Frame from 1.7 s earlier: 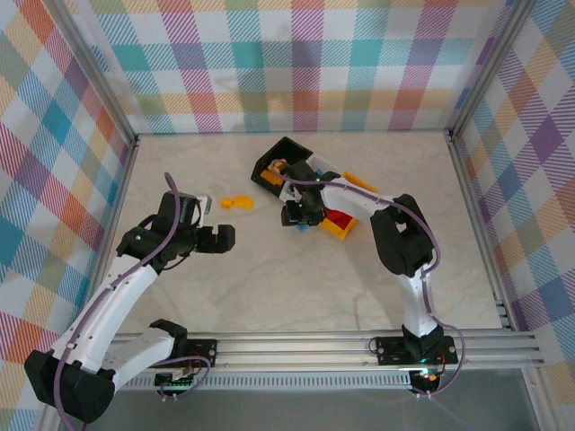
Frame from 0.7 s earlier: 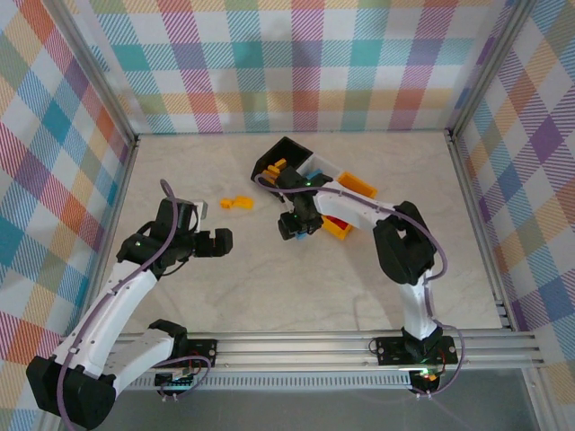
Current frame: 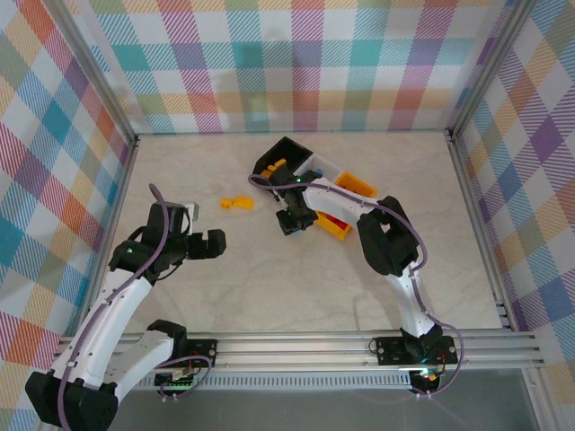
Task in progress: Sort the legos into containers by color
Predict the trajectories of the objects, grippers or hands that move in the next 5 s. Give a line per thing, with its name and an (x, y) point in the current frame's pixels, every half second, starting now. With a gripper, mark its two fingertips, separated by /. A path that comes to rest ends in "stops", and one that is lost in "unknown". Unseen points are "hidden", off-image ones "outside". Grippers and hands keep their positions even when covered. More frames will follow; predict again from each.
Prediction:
blue lego brick: (296, 230) (296, 230) (298, 224) (304, 206) (309, 188) (312, 176) stops
small yellow lego brick: (226, 204) (226, 204) (226, 204) (226, 204) (226, 204) (226, 204) (226, 204) (224, 204) (223, 205) (219, 205) (231, 192)
robot's left gripper: (185, 241)/(219, 239) (189, 242)/(222, 239) (187, 241)/(220, 239) (187, 241)/(219, 239) (193, 238)/(225, 233) (199, 227)/(227, 212) (208, 210)/(231, 201) (212, 205)/(233, 200) (215, 204)/(231, 201) (217, 205)/(226, 203) (227, 200)/(235, 196)
robot's right gripper: (289, 231)/(298, 227) (289, 240)/(305, 233) (287, 227)/(303, 221) (287, 228)/(295, 225) (289, 200)/(298, 198) (306, 173)/(321, 174) (316, 184)/(332, 185) (320, 189)/(336, 190) stops

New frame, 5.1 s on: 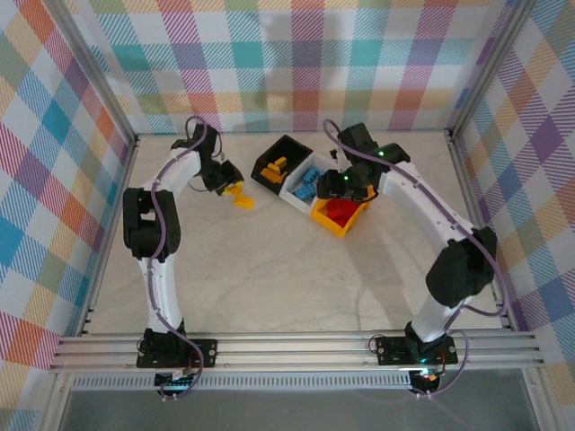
small yellow lego brick: (234, 189) (290, 163) (286, 166) (286, 166) (286, 166) (286, 166) (286, 166) (286, 166) (286, 166) (290, 162) (290, 162)
large yellow lego brick: (243, 202) (243, 202) (243, 202) (243, 202) (243, 202) (241, 202) (239, 201) (240, 198) hidden (282, 170) (282, 169)
robot's left gripper: (233, 190)/(241, 184) (279, 154)/(291, 143) (249, 179)/(269, 171) (229, 198)/(255, 196) (229, 203)/(255, 205) (229, 205)/(252, 208) (232, 204)/(248, 207) (236, 204)/(252, 205) (253, 156)/(270, 151) (265, 164)/(284, 155) (241, 172)/(267, 163)
robot's right gripper: (321, 194)/(338, 195) (327, 206)/(344, 208) (314, 213)/(330, 214) (309, 214)/(327, 215) (310, 216)/(328, 218) (313, 219)/(330, 220) (312, 216)/(328, 217) (313, 216)/(329, 217) (320, 215)/(338, 216) (327, 215)/(346, 216) (352, 203)/(374, 207)

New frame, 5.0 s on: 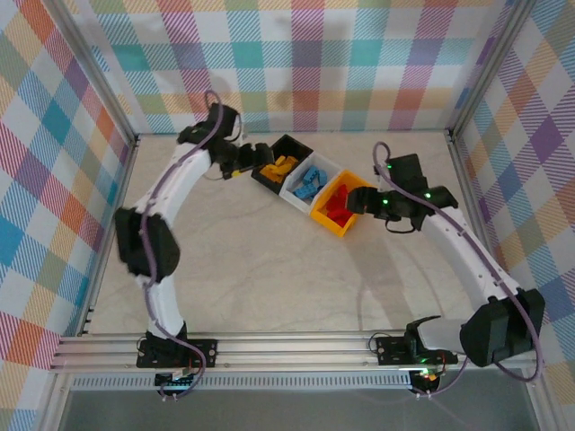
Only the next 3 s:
robot's left gripper: (243, 171)/(268, 162) (196, 220)/(226, 210) (167, 220)/(200, 214) (181, 216)/(212, 215) (187, 214)/(217, 214) stops
robot's right gripper: (351, 203)/(373, 207) (379, 213)/(405, 214) (375, 212)/(400, 210) (376, 206)/(405, 204) stops

